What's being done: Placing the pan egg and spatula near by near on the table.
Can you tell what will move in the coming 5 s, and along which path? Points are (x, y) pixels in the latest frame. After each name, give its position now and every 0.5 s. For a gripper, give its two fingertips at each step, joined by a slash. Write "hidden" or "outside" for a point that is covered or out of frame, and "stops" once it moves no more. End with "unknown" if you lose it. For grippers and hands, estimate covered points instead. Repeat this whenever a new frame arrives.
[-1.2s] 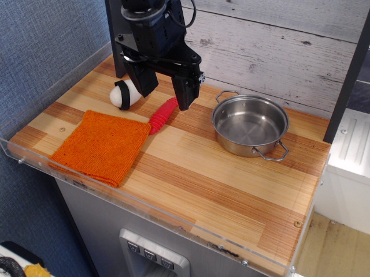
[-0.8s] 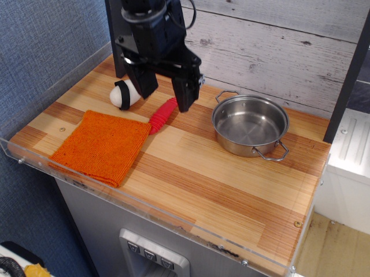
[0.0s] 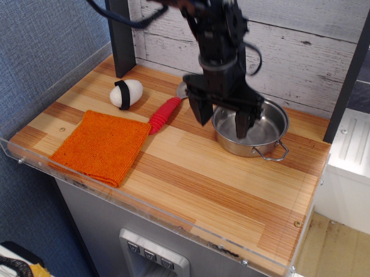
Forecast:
small steel pan with two handles: (250, 125) (255, 128) (260, 141) (202, 136) (144, 131) (95, 128) (82, 128) (93, 124) (100, 127) (99, 138) (100, 140)
black robot gripper: (203, 125)/(241, 137) (207, 132)/(240, 142) (217, 139)/(226, 142) (163, 134)/(172, 137) (110, 129)/(117, 131) (64, 125)/(71, 127) (51, 125)/(58, 128) (62, 123)/(69, 126) (67, 127)/(75, 129) (65, 136)/(74, 138) (67, 112)/(85, 118)

